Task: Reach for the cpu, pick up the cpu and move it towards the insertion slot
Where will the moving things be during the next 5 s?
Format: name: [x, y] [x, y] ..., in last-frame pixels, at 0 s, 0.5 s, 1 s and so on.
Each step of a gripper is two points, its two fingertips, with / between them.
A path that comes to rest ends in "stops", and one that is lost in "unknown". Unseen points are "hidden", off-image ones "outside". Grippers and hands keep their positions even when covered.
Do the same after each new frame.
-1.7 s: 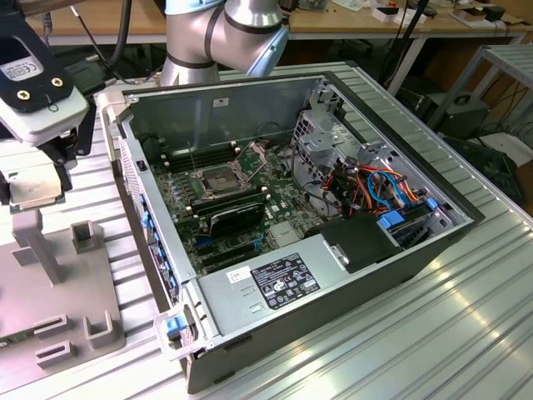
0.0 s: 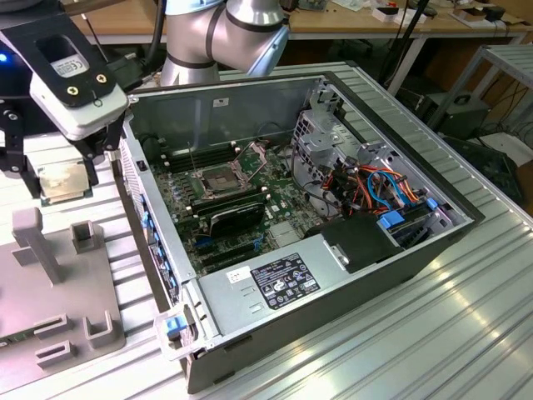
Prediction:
square silver CPU: [65, 182] [70, 181] [82, 179] [93, 177] [103, 175] [113, 173] [123, 171] [133, 169] [142, 167] [152, 165] [162, 162]
gripper: [89, 180]/[39, 190] [98, 178]/[49, 188] [109, 176]/[61, 185] [117, 174]/[70, 183] [128, 172]/[83, 181] [136, 170]/[92, 179] [146, 168]/[103, 177] [154, 167]/[112, 175] [161, 165]/[120, 174] [171, 163]/[131, 171] [180, 162]/[141, 169]

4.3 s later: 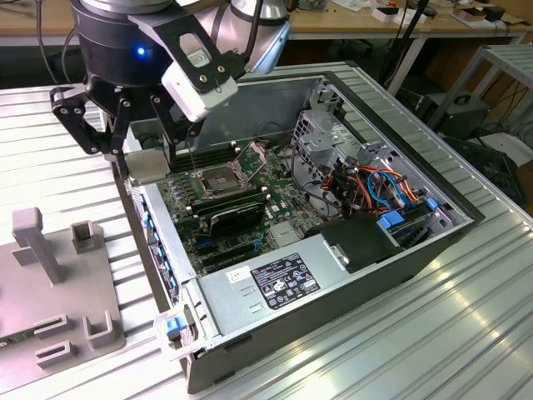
square silver CPU: [147, 166] [158, 163] [167, 162] [175, 160] [185, 158] [194, 156] [202, 155] [209, 154] [215, 152] [222, 151] [234, 148]
gripper: [168, 164]/[127, 172] [176, 162]/[136, 170] [185, 161]/[146, 168] [193, 159]/[155, 167] [200, 158]/[163, 165] [211, 156]/[174, 163] [217, 154]/[181, 161] [225, 153]/[190, 160] [231, 152]/[196, 158] [238, 150]/[204, 157] [249, 148]/[217, 154]

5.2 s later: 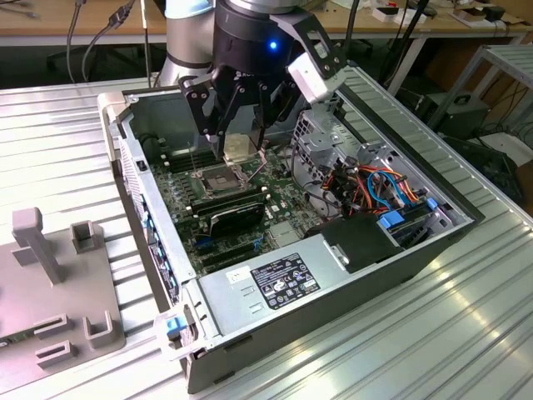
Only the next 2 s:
square silver CPU: [238, 148] [242, 142] [245, 137] [246, 132] [247, 130]
gripper: [253, 147]/[221, 153] [256, 144]/[224, 150] [257, 138]/[226, 144] [259, 133]/[228, 139] [260, 130]/[229, 135]

